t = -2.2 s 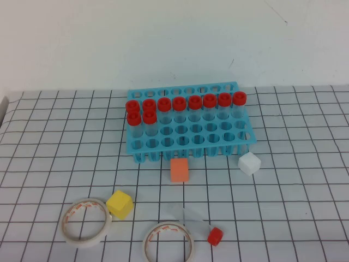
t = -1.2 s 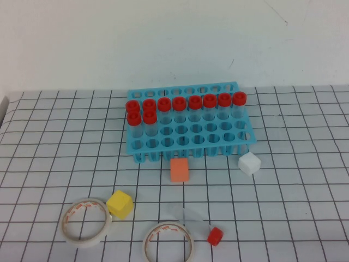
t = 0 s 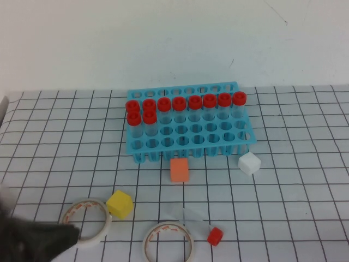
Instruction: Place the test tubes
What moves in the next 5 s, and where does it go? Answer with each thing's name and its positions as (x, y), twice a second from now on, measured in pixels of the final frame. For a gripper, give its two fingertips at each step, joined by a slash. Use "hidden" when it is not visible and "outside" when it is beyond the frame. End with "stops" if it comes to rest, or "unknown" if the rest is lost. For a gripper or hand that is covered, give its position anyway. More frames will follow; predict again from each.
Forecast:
clear test tube with red cap: (197, 224) (197, 224) (197, 224) (197, 224) (197, 224) (197, 224) (197, 224) (198, 222) (200, 219) (198, 201) (180, 161)
white tape roll: (168, 244) (168, 244) (168, 244) (168, 244) (168, 244) (168, 244) (168, 244) (169, 246) (169, 250) stops
left gripper: (79, 236)/(77, 229) (135, 173)/(141, 168) (175, 198)/(181, 182) (183, 211)/(190, 192) (183, 213)/(191, 195) (180, 215)/(189, 198) (178, 218)/(187, 202) (177, 220)/(186, 206) (179, 220)/(185, 208) (175, 205)/(180, 195) (168, 186)/(166, 175)

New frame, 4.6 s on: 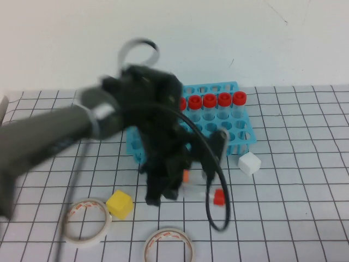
clear test tube with red cap: (197, 192) (176, 153) (195, 149) (206, 143) (206, 138) (209, 136) (215, 131) (218, 128) (218, 129) (218, 128) (216, 111)
left gripper: (173, 198)/(177, 187) (166, 183)/(163, 171) (193, 182)/(188, 170) (210, 176)/(204, 165) (212, 170)/(206, 159) (190, 172)/(185, 161) (134, 171)/(130, 162) (61, 202)/(56, 194) (26, 252)/(23, 249) outside outside
right gripper: outside outside outside (221, 131)/(230, 111) (193, 117)/(202, 101) (193, 115)/(200, 103) (199, 110)/(207, 98) (203, 108)/(210, 96) (202, 108)/(209, 96) (202, 109)/(209, 96) (199, 93)/(208, 80)

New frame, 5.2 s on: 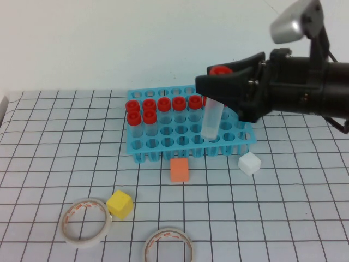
clear test tube with red cap: (215, 103) (202, 92) (170, 104) (168, 109) (167, 114) (166, 116) (166, 117) (165, 119) stops
right gripper: (197, 85)/(208, 71) (184, 87)/(189, 71) (159, 110)/(161, 89) (157, 115)/(160, 94) (155, 120)/(158, 100) (154, 122)/(157, 102) (154, 122)/(157, 102) (153, 124)/(156, 102) (151, 127)/(154, 102) (149, 130)/(153, 103) (149, 125)/(151, 94)

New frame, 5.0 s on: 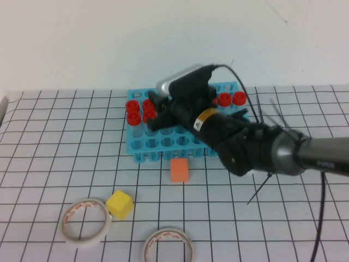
right gripper: (149, 125)/(151, 94) (208, 108)/(210, 57) outside outside outside outside outside outside outside outside outside

